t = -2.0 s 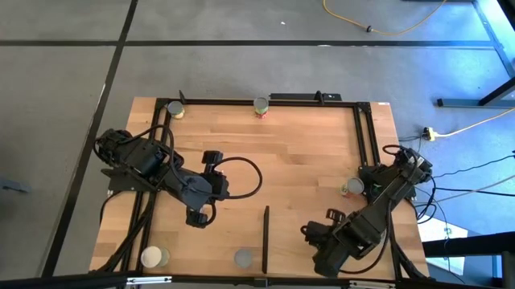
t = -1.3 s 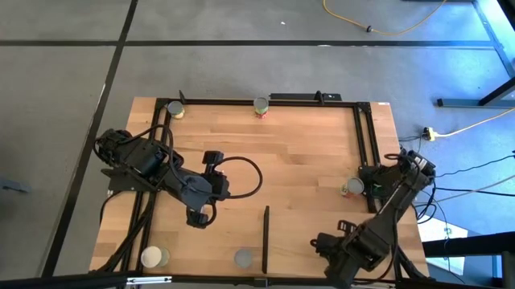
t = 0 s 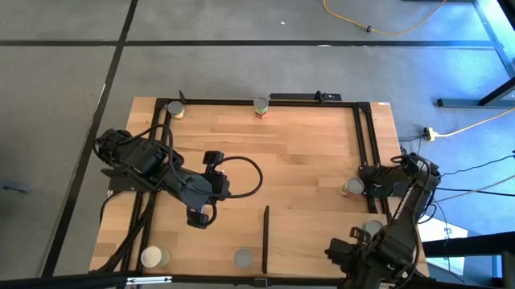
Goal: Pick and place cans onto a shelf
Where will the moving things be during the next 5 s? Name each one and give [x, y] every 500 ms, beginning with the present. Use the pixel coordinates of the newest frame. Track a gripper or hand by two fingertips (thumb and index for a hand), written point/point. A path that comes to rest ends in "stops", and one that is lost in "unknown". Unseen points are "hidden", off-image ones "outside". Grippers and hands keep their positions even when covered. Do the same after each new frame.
robot's left gripper: [230, 195]/[230, 195] [230, 195]/[230, 195] [230, 195]/[230, 195] [229, 193]/[229, 193] [216, 205]/[216, 205] [216, 205]/[216, 205] [224, 188]/[224, 188] [230, 165]/[231, 169] [218, 140]/[220, 143] [220, 147]/[221, 150] [245, 114]/[246, 117]
robot's right gripper: [342, 265]/[342, 265] [349, 265]/[349, 265] [363, 266]/[363, 265] [351, 267]/[351, 266] [333, 238]/[333, 238] [328, 216]/[328, 216] [324, 198]/[324, 198] [319, 187]/[319, 187] [316, 176]/[316, 176] [318, 158]/[318, 158] [327, 141]/[327, 141]

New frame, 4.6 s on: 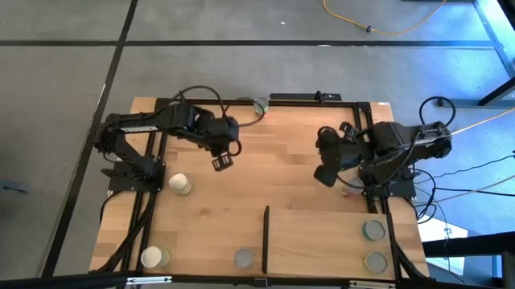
human hand: outside outside outside [214, 270]/[220, 258] [220, 263]/[227, 252] [222, 255]/[230, 243] [222, 251]/[230, 239] [223, 250]/[231, 238] [223, 250]/[231, 238] [223, 250]/[231, 238] [223, 258]/[231, 247]
robot's left gripper: [226, 143]/[227, 146] [247, 107]/[249, 109] [251, 102]/[251, 105] [249, 101]/[248, 104] [257, 105]/[255, 108] [254, 100]/[252, 102] [255, 104]/[253, 106] [256, 104]/[254, 106] [256, 105]/[255, 107] [256, 105]/[256, 105] [253, 107]/[253, 107]
robot's right gripper: [319, 154]/[319, 154] [329, 138]/[329, 138] [334, 129]/[334, 128] [335, 120]/[336, 120] [336, 116]/[337, 116] stops

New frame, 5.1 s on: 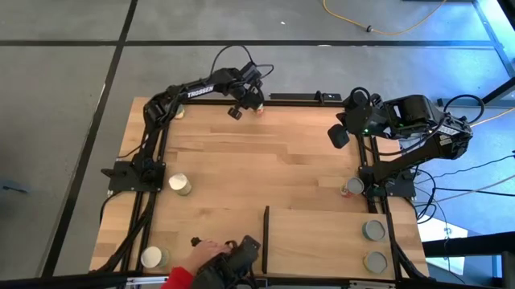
green and orange labelled can: [257, 104] [259, 94] [272, 97] [290, 143] [299, 193] [288, 222] stops
robot's left gripper: [252, 105]/[252, 105] [257, 94]/[257, 94] [269, 100]/[268, 100] [285, 149]/[285, 149] [289, 199]/[289, 199] [280, 228]/[280, 228] [277, 232]/[277, 233] [279, 233]/[278, 235] [282, 230]/[280, 233] [281, 208]/[280, 211] [252, 142]/[252, 145]
robot's right gripper: [336, 116]/[337, 116] [336, 117]/[337, 117] [336, 127]/[336, 126] [341, 125]/[341, 124] [342, 124]/[343, 124] [342, 126]/[342, 125] [342, 126]/[342, 126] [342, 127]/[342, 127] [342, 127]/[342, 127] [339, 131]/[339, 131] [333, 169]/[333, 169]

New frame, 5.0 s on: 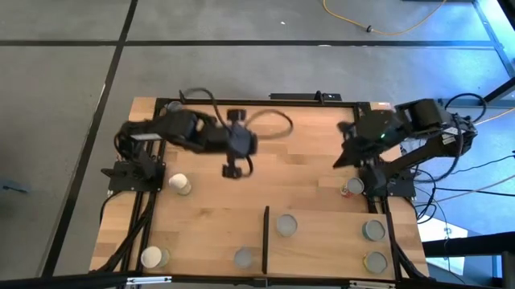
green and orange labelled can: [286, 225] [286, 225] [286, 225] [286, 225] [286, 225] [286, 225] [287, 223] [286, 222] [305, 212] [332, 236] [345, 248]
robot's left gripper: [252, 142]/[252, 145] [227, 121]/[227, 124] [221, 122]/[220, 125] [221, 124]/[220, 127] [221, 124]/[220, 127] [221, 124]/[220, 127] [221, 124]/[220, 127] [221, 124]/[220, 127] [221, 124]/[220, 127] [221, 120]/[220, 123] [220, 115]/[220, 118]
robot's right gripper: [333, 169]/[333, 169] [308, 192]/[308, 191] [303, 215]/[300, 210] [303, 231]/[299, 227] [298, 230]/[295, 226] [298, 232]/[295, 228] [296, 230]/[293, 227] [291, 231]/[291, 231] [310, 222]/[310, 222] [340, 248]/[340, 248] [352, 258]/[352, 257]

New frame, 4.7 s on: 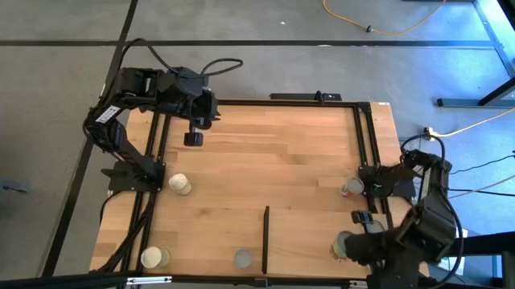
green and orange labelled can: [343, 246] [346, 250] [348, 253] [347, 254] stops
robot's left gripper: [220, 116]/[220, 119] [221, 123]/[220, 126] [221, 126]/[220, 129] [221, 126]/[220, 129] [221, 126]/[220, 129] [221, 126]/[220, 129] [221, 126]/[220, 129] [221, 128]/[221, 131] [207, 111]/[207, 114] [203, 110]/[203, 113] [211, 113]/[211, 115]
robot's right gripper: [347, 255]/[347, 255] [352, 261]/[352, 261] [349, 262]/[349, 262] [349, 266]/[348, 264] [348, 266]/[348, 264] [348, 267]/[347, 262] [346, 268]/[345, 262] [330, 256]/[329, 250] [321, 226]/[321, 220] [315, 193]/[316, 188] [326, 148]/[327, 143]

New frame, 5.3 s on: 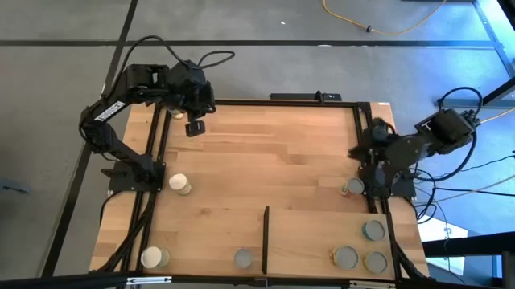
red and white labelled can: [352, 187] [352, 187] [352, 187] [352, 187] [352, 187] [350, 188] [348, 188] [337, 179] [327, 175] [336, 201] [344, 218]
robot's left gripper: [210, 109]/[210, 111] [207, 101]/[208, 103] [207, 98]/[208, 100] [208, 92]/[209, 94] [207, 92]/[209, 94] [207, 92]/[208, 94] [207, 92]/[208, 94] [207, 92]/[208, 94] [210, 96]/[211, 98] stops
robot's right gripper: [347, 157]/[347, 153] [358, 174]/[359, 171] [359, 179]/[361, 176] [355, 179]/[357, 177] [356, 179]/[357, 176] [350, 181]/[351, 178] [350, 180]/[350, 180] [342, 172]/[342, 172] [335, 168]/[335, 168] [343, 194]/[343, 194] [351, 211]/[351, 210]

